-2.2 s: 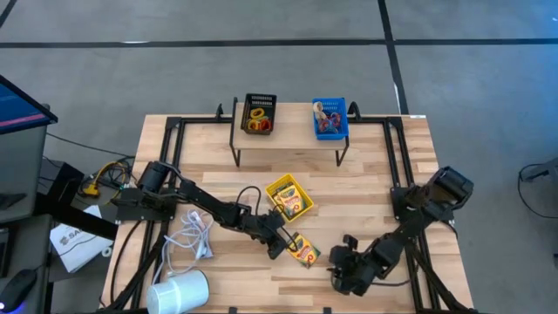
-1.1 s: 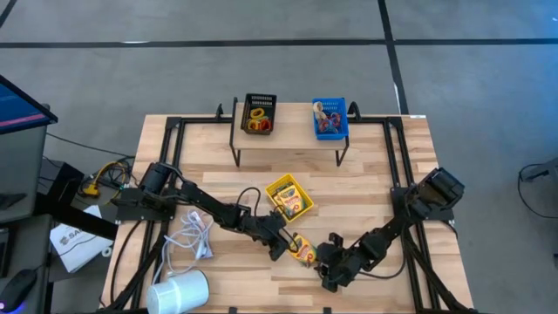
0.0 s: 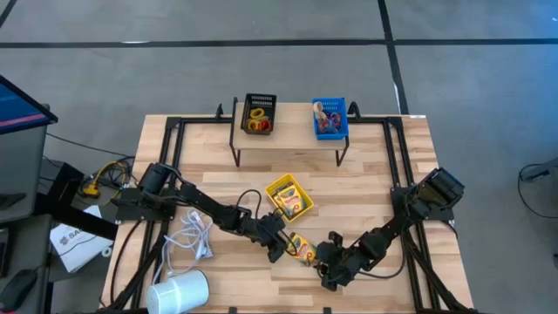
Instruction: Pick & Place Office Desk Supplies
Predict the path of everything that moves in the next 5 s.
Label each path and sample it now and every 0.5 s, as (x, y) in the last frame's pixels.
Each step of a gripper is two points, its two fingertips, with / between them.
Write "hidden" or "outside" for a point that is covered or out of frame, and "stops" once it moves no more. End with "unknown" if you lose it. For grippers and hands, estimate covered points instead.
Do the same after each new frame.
yellow crayon box: (302, 249) (302, 249) (302, 249) (301, 250) (304, 235) (300, 203) (292, 201) stops
robot's left gripper: (281, 243)/(283, 247) (280, 242)/(282, 246) (281, 243)/(281, 243) (286, 243)/(286, 243) (294, 230)/(294, 230) (290, 205)/(290, 205) (286, 202)/(286, 202) (287, 205)/(287, 205) (282, 198)/(282, 198) (275, 191)/(275, 191) (274, 192)/(275, 194)
robot's right gripper: (314, 263)/(316, 255) (314, 263)/(316, 255) (314, 263)/(316, 255) (320, 265)/(322, 256) (337, 252)/(340, 244) (335, 251)/(338, 243) stops

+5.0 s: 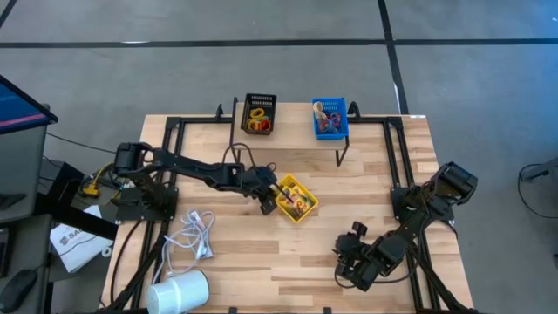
yellow crayon box: (296, 201) (296, 201) (295, 201) (295, 199) (296, 195) (297, 191) (302, 186) (310, 181) (307, 160) (302, 144) (297, 129)
yellow plastic basket: (294, 199) (294, 199) (294, 199) (294, 197) (295, 193) (295, 189) (300, 185) (307, 180) (307, 161) (303, 145) (298, 130)
robot's left gripper: (274, 192)/(275, 194) (275, 181)/(277, 188) (276, 205)/(275, 211) (279, 196)/(277, 203) (280, 193)/(279, 197) (280, 196)/(279, 197) (283, 194)/(283, 194) (292, 191)/(292, 191) (299, 172)/(299, 172) (296, 139)/(296, 139) (288, 121)/(288, 121)

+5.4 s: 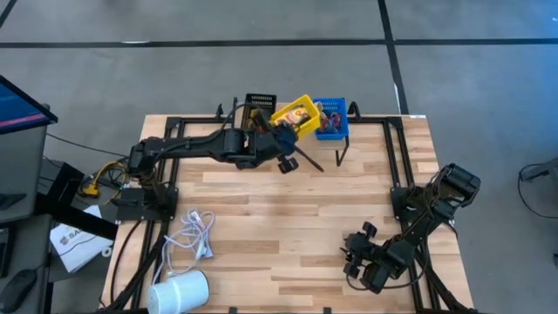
yellow crayon box: (293, 118) (297, 124) (299, 126) (292, 116) (290, 117) (293, 126) (296, 135) (306, 152) (310, 160) (308, 167) (307, 161)
yellow plastic basket: (295, 119) (297, 123) (296, 124) (291, 115) (290, 117) (292, 126) (295, 134) (303, 149) (306, 157) (303, 163) (303, 158)
robot's left gripper: (289, 130)/(289, 131) (289, 134)/(289, 134) (286, 134)/(286, 134) (283, 126)/(283, 126) (285, 125)/(285, 125) (288, 119)/(288, 119) (284, 143)/(284, 144) (288, 159)/(288, 160) (291, 167)/(291, 167) stops
robot's right gripper: (340, 248)/(344, 240) (339, 246)/(343, 238) (339, 245)/(343, 237) (339, 245)/(343, 237) (339, 244)/(342, 236) (338, 241)/(341, 234) (350, 181)/(354, 172) (342, 137)/(345, 127) (323, 140)/(325, 130) (320, 149)/(321, 139) (320, 153)/(321, 143)

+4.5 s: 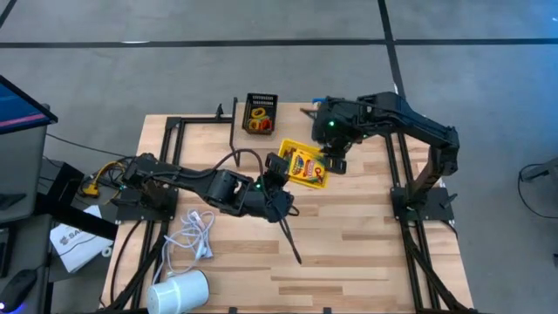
yellow crayon box: (308, 167) (307, 161) (309, 162) (309, 164) (309, 160) (307, 147) (306, 134) (300, 116) (288, 113) (285, 105) (287, 102)
yellow plastic basket: (303, 163) (303, 158) (304, 158) (305, 160) (305, 156) (305, 142) (304, 128) (299, 111) (289, 107) (288, 97) (291, 95)
robot's left gripper: (289, 173)/(289, 174) (290, 169)/(290, 170) (290, 170)/(290, 170) (292, 169)/(292, 169) (292, 167)/(292, 167) (281, 136)/(282, 144) (256, 124)/(260, 131) (231, 125)/(234, 129) (228, 133)/(229, 134) (232, 137)/(232, 137) (232, 137)/(232, 137)
robot's right gripper: (320, 149)/(321, 139) (320, 153)/(321, 143) (321, 146)/(322, 137) (316, 149)/(317, 140) (317, 145)/(317, 145) (318, 142)/(318, 142) (321, 127)/(321, 127) (316, 111)/(316, 111) (305, 107)/(305, 107) (302, 101)/(302, 101) (303, 102)/(303, 102)

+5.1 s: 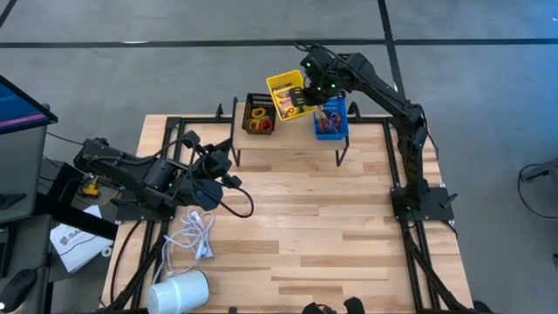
yellow crayon box: (287, 101) (289, 106) (290, 107) (290, 110) (290, 115) (290, 116) (291, 117) (291, 118) (285, 120) stops
yellow plastic basket: (291, 95) (292, 101) (293, 103) (294, 106) (293, 111) (295, 112) (295, 113) (295, 114) (289, 118) stops
robot's left gripper: (232, 137)/(232, 137) (229, 134)/(230, 134) (223, 132)/(223, 132) (222, 134)/(222, 134) (218, 131)/(218, 131) stops
robot's right gripper: (306, 103)/(306, 103) (307, 111)/(307, 111) (307, 114)/(307, 114) (308, 115)/(308, 115) (308, 118)/(308, 118) (309, 120)/(309, 120) (309, 123)/(309, 123) (309, 123)/(309, 123) (305, 125)/(305, 125) stops

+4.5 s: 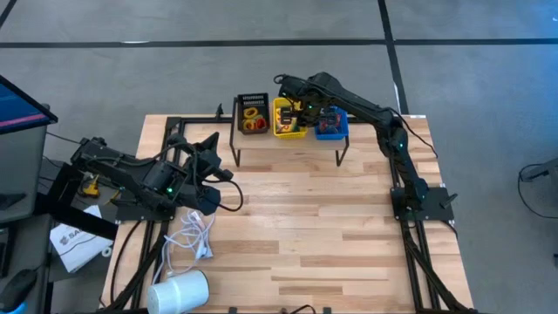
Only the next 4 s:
robot's left gripper: (218, 131)/(218, 131) (218, 131)/(218, 131) (218, 131)/(218, 131) (211, 125)/(211, 125) (221, 186)/(221, 186) (208, 233)/(208, 233) (226, 230)/(226, 230) (217, 225)/(217, 226) (219, 220)/(218, 220)
robot's right gripper: (305, 126)/(305, 126) (304, 126)/(307, 126) (301, 113)/(305, 113) (298, 77)/(301, 76) (361, 156)/(362, 152) (361, 221)/(361, 217) (346, 203)/(345, 199) (354, 196)/(353, 193) (349, 196)/(348, 192)

